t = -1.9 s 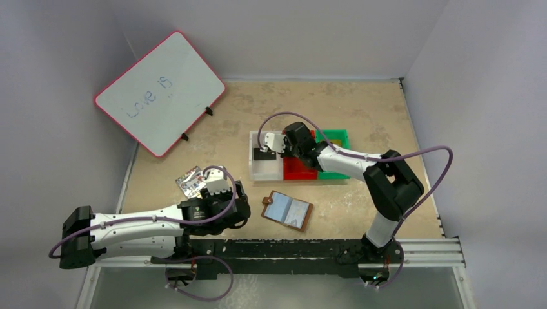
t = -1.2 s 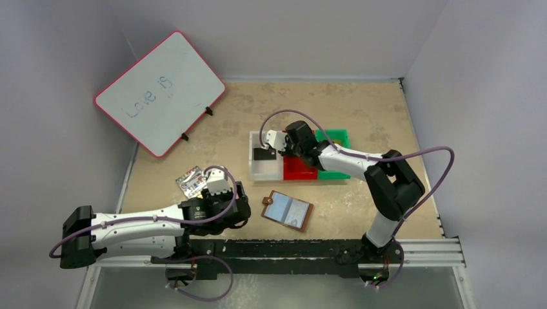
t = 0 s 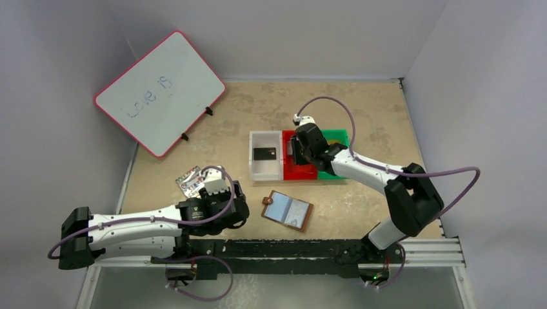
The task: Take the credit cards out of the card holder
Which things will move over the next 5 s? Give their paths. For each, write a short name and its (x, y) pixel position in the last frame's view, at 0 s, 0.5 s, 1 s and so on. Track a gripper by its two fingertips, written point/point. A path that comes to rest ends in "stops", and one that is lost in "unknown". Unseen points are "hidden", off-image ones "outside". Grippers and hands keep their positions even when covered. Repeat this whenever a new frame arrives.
robot's left gripper: (226, 200)/(243, 196) (225, 200)/(242, 196) (222, 200)/(240, 195) (223, 200)/(241, 195) (230, 199)/(250, 194) (244, 200)/(264, 197) (252, 201)/(272, 199) (253, 200)/(272, 198) (246, 195)/(264, 190) (250, 200)/(269, 196) (259, 202)/(277, 200)
robot's right gripper: (292, 155)/(297, 154) (294, 161)/(297, 161) (294, 152)/(297, 152) (290, 147)/(298, 147) (299, 152)/(313, 154) (303, 196)/(311, 199) (302, 202)/(308, 204) (301, 204)/(306, 206) (294, 199)/(298, 199) (292, 195)/(298, 195) (294, 204)/(298, 205)

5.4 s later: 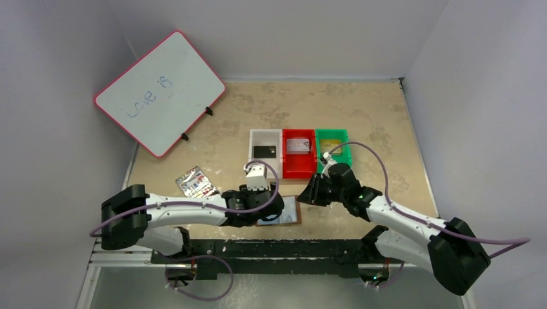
robot's left gripper: (261, 204)/(278, 202) (261, 207)/(278, 205) (266, 208)/(276, 207) (268, 208)/(275, 207) (270, 207)/(275, 207) (270, 207)/(275, 207) (268, 208)/(273, 207) (265, 207)/(271, 206) (267, 207)/(273, 206) (270, 209)/(277, 208) (271, 210)/(277, 208)
robot's right gripper: (296, 198)/(301, 199) (294, 208)/(297, 208) (294, 200)/(298, 201) (292, 206)/(294, 207) (293, 203)/(293, 203) (290, 204)/(292, 204) (283, 205)/(285, 205) (284, 204)/(284, 204) (286, 208)/(288, 208) stops

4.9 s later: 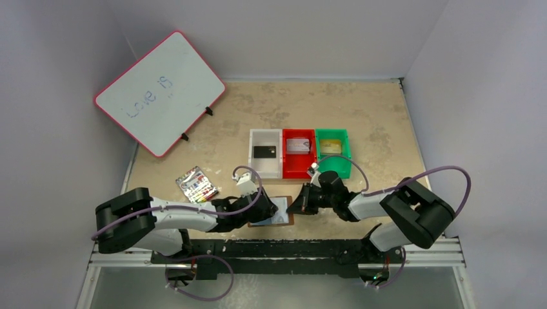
robot's left gripper: (271, 210)/(276, 208) (273, 210)/(275, 209) (272, 210)/(272, 210) (263, 207)/(266, 206) (253, 207)/(258, 206) stops
robot's right gripper: (285, 211)/(285, 211) (286, 211)/(286, 211) (279, 200)/(280, 201) (283, 204)/(286, 205) (285, 206)/(288, 207) (282, 208)/(283, 208) (276, 200)/(280, 201) (277, 203)/(281, 204) (277, 203)/(283, 203) (272, 202)/(279, 202) (263, 205)/(267, 205)

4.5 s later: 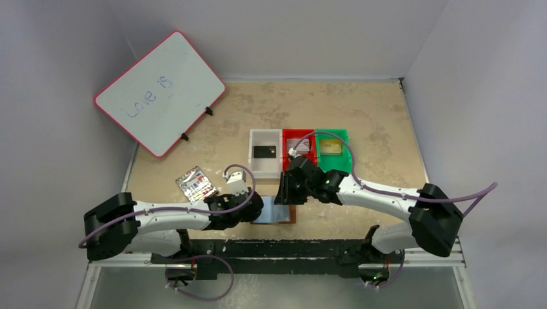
robot's left gripper: (255, 210)/(259, 208) (254, 210)/(257, 209) (247, 208)/(251, 207) (252, 207)/(257, 205) (255, 209)/(258, 209) (256, 208)/(258, 208) (258, 207)/(260, 206) (258, 207)/(260, 206) (257, 207)/(259, 207) (253, 203)/(258, 202) (265, 204)/(269, 204)
robot's right gripper: (273, 202)/(279, 202) (263, 205)/(267, 205) (258, 202)/(265, 202) (272, 215)/(276, 216) (267, 213)/(269, 214) (270, 214)/(270, 214) (275, 214)/(275, 214) (279, 214)/(280, 214) (277, 210)/(279, 211) stops

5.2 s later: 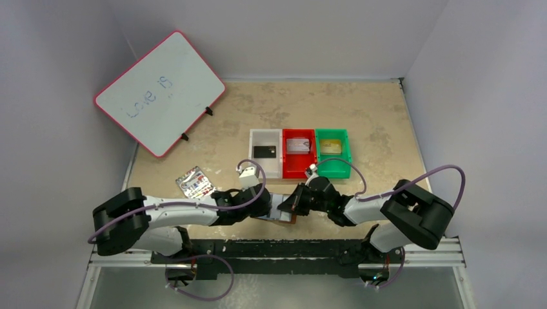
grey card with black stripe: (275, 207) (275, 207) (276, 207) (282, 207) (288, 202) (294, 192) (303, 180) (308, 174) (311, 169) (308, 158) hidden
robot's left gripper: (267, 206)/(271, 205) (267, 207)/(270, 206) (266, 207)/(268, 206) (263, 206)/(265, 206) (260, 206)/(265, 205) (253, 203)/(265, 199) (244, 201)/(259, 196) (225, 189)/(244, 181) (199, 167)/(219, 158) (183, 166)/(204, 156) (180, 166)/(201, 157)
robot's right gripper: (277, 207)/(277, 207) (277, 207)/(277, 207) (277, 206)/(277, 206) (284, 207)/(284, 207) (286, 207)/(286, 207) (290, 198)/(290, 198) (307, 183)/(307, 183) (310, 178)/(310, 178) (316, 172)/(316, 172) (311, 155)/(311, 155) (303, 142)/(303, 142)

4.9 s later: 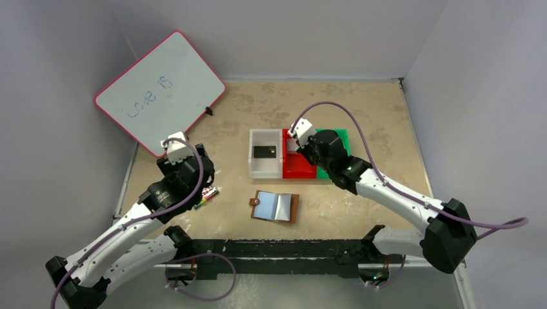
robot's right gripper: (305, 144)/(305, 144) (302, 142)/(302, 142) (301, 140)/(301, 140) (298, 135)/(298, 135) (298, 136)/(298, 136) (298, 136)/(298, 136) (298, 138)/(300, 134) (296, 141)/(298, 133) (295, 140)/(298, 131) (286, 141)/(304, 124) (285, 150)/(302, 146)

